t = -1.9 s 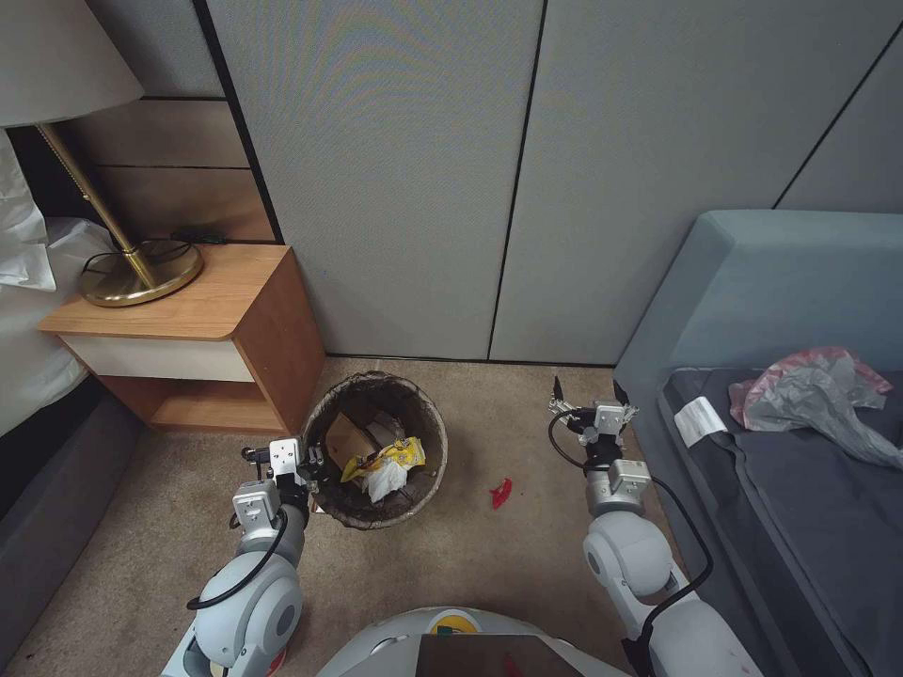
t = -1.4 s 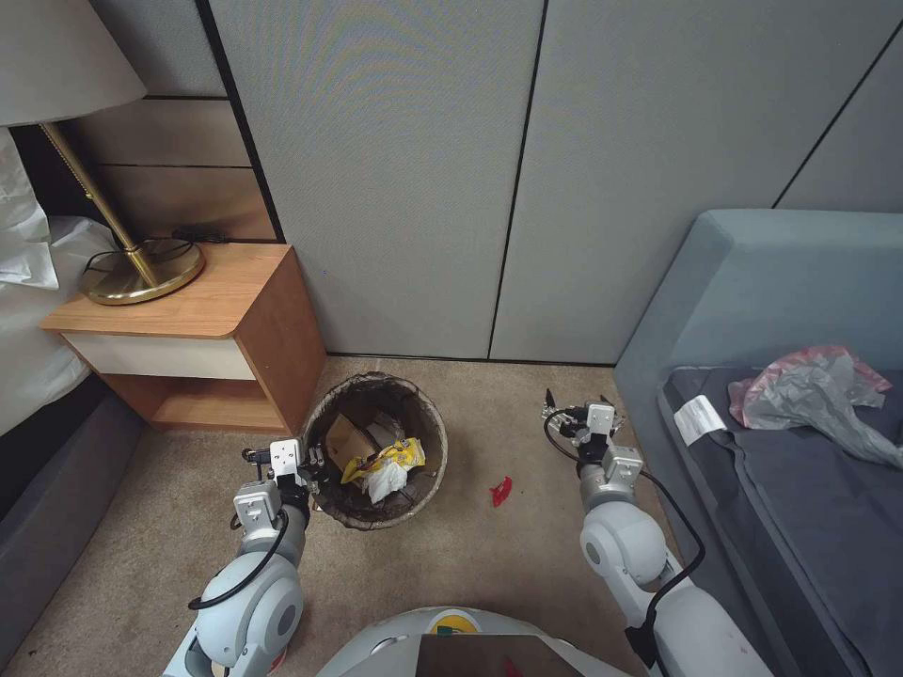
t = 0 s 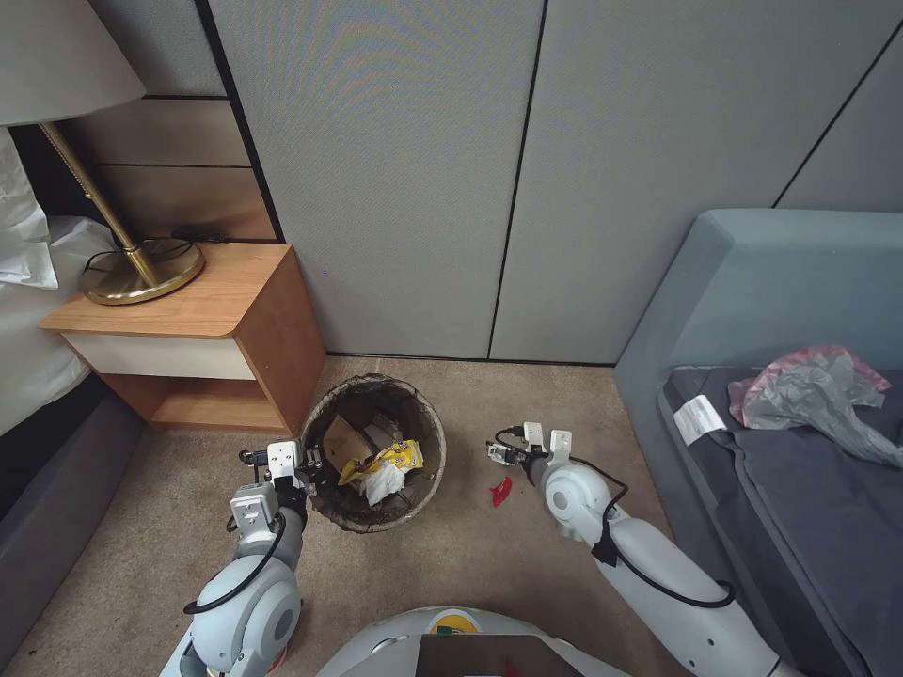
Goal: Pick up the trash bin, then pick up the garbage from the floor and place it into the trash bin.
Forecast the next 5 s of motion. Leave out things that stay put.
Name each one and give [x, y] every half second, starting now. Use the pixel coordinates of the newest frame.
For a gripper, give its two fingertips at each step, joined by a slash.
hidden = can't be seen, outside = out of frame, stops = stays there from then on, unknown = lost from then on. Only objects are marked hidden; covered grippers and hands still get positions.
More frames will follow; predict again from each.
small red wrapper: [501, 492] [501, 492] [501, 492] [501, 492] [501, 492] [501, 492] [501, 492] [501, 493] [499, 496] [498, 501] [512, 430]
robot's right gripper: [527, 442]/[488, 439] [520, 458]/[480, 452] [513, 468]/[474, 460] [523, 480]/[483, 469] [522, 488]/[482, 477] [522, 492]/[483, 481] [521, 495]/[483, 485] [517, 497]/[489, 489] [504, 506]/[492, 503] [495, 511]/[495, 511] [500, 472]/[500, 472]

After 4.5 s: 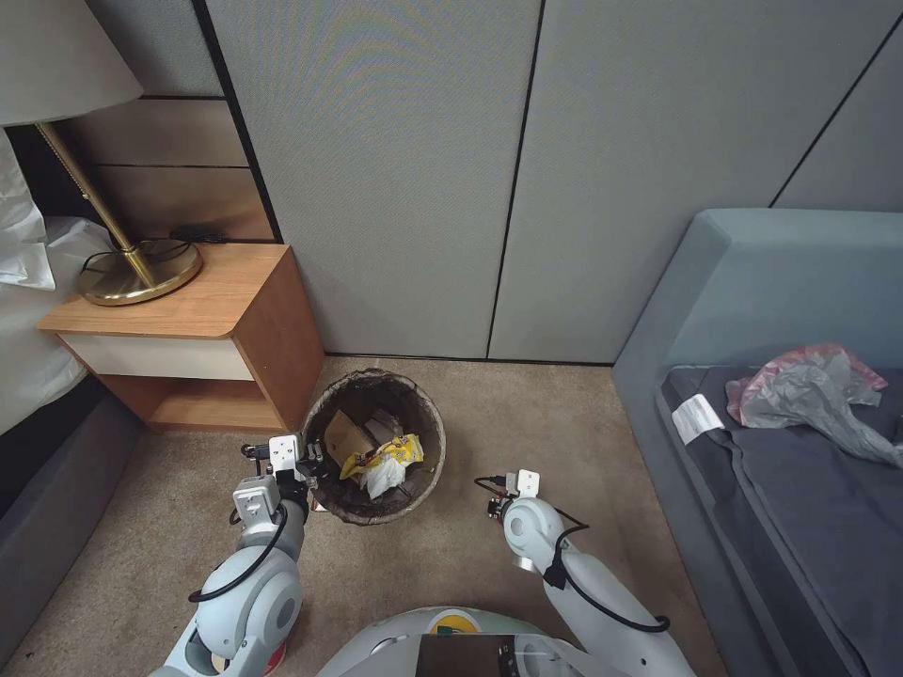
small red wrapper: [498, 501] [512, 430] [526, 360] [512, 328] [454, 356] [397, 384] [389, 426] [389, 434] [394, 489] stops
robot's right gripper: [495, 511]/[495, 511] [500, 472]/[500, 472] [533, 366]/[533, 366] [524, 295]/[524, 295] [459, 299]/[459, 299] [395, 380]/[395, 380] [384, 424]/[384, 424] [386, 431]/[383, 434] [396, 419]/[372, 445] [423, 383]/[379, 423] [546, 319]/[492, 336]

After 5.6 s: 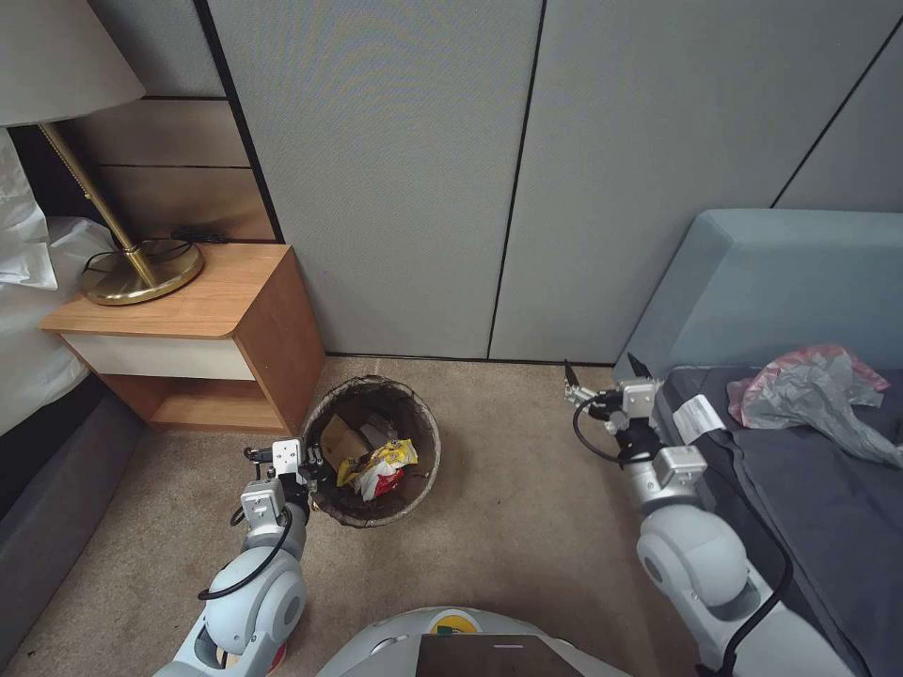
yellow and silver snack bag: hidden hidden hidden hidden [426, 474] [459, 475] [492, 477] [500, 479] [507, 480] [515, 482] [515, 482]
robot's right gripper: [628, 354]/[567, 360] [615, 389]/[556, 389] [611, 391]/[553, 392] [612, 389]/[553, 389] [610, 387]/[552, 387] [609, 387]/[551, 387] [609, 387]/[551, 387] [612, 387]/[553, 386] [618, 381]/[560, 382] [605, 382]/[557, 395] [575, 384]/[536, 403]

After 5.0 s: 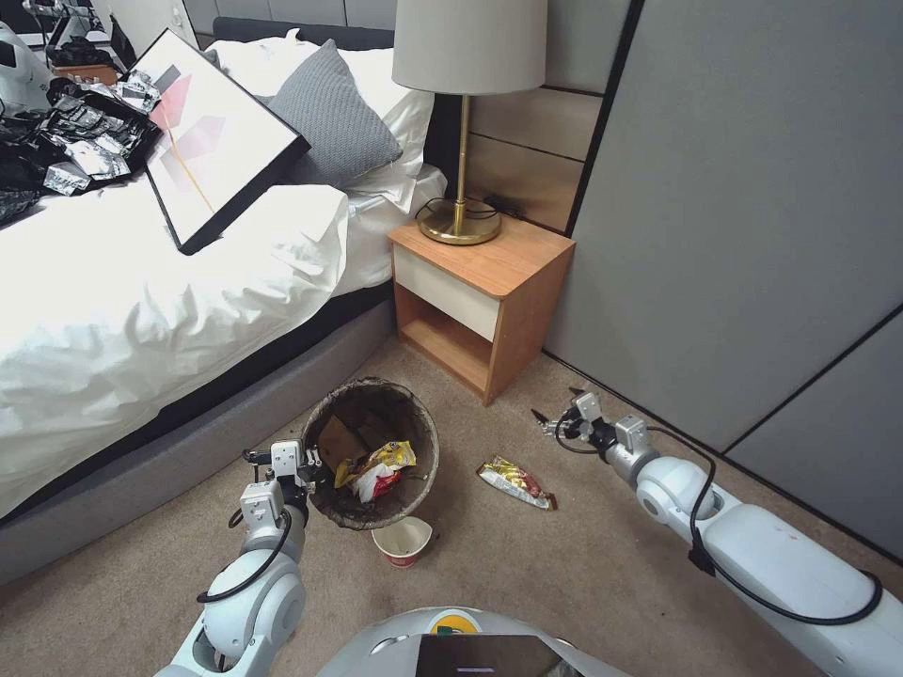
yellow and silver snack bag: [515, 482] [515, 482] [515, 482] [515, 482] [515, 482] [514, 482] [512, 479] [517, 455] [519, 380] [521, 306] [485, 305]
robot's right gripper: [575, 384]/[536, 403] [564, 391]/[528, 412] [536, 413]/[506, 438] [525, 436]/[497, 464] [527, 459]/[500, 487] [531, 468]/[504, 496] [518, 476]/[503, 492] [512, 481]/[512, 481] [513, 476]/[513, 476] [524, 363]/[524, 363] [459, 273]/[459, 274]

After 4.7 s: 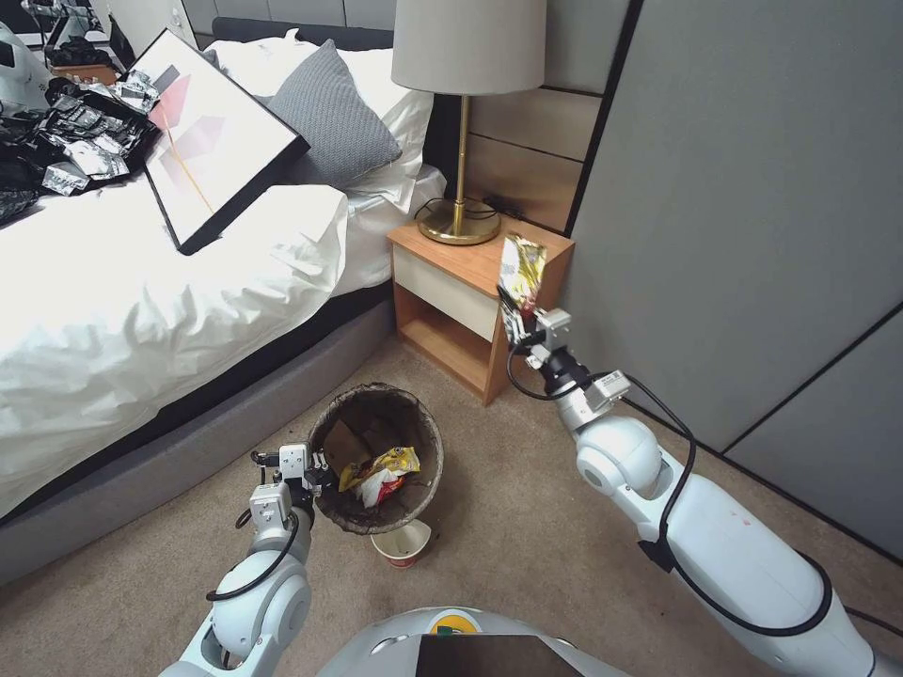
yellow and silver snack bag: [522, 276] [460, 324] [399, 372] [376, 398] [381, 406] [379, 421] [368, 459] [365, 457] stops
robot's right gripper: [520, 315]/[520, 315] [415, 283]/[414, 283] [354, 376]/[354, 377] [363, 425]/[362, 425] [368, 416]/[357, 428] [384, 399]/[347, 440] [386, 393]/[342, 441] [442, 330]/[391, 363] [563, 335]/[507, 347] [578, 372]/[523, 380] [577, 375]/[522, 381]

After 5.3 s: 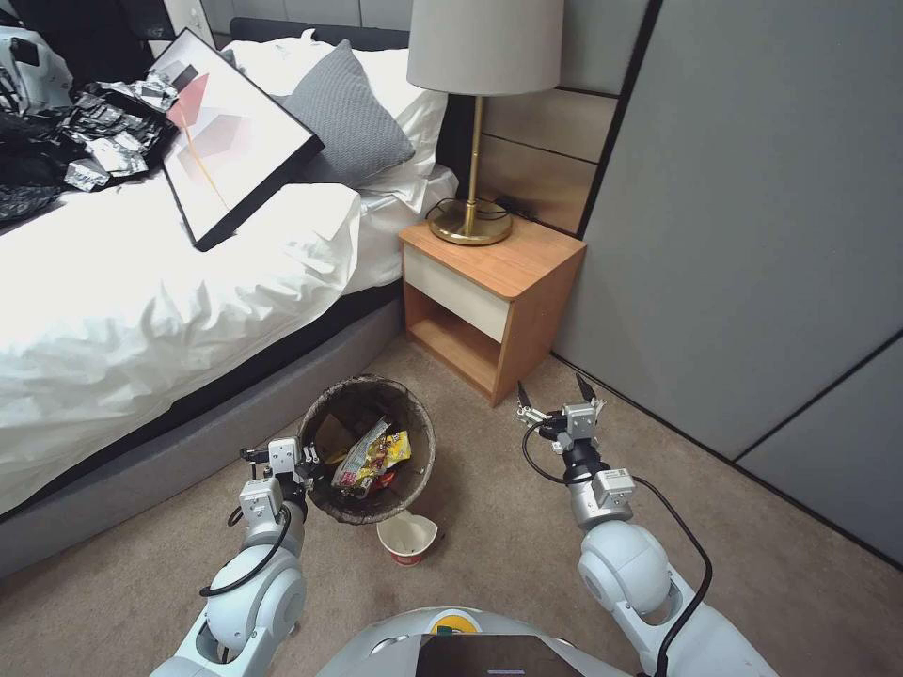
robot's right gripper: [575, 375]/[520, 381] [575, 373]/[520, 380] [575, 374]/[520, 380] [577, 373]/[522, 378] [582, 374]/[527, 377] [582, 375]/[527, 378] [580, 374]/[526, 377] [583, 373]/[528, 375] [588, 371]/[536, 381] [577, 398]/[532, 417] [565, 433]/[525, 459]

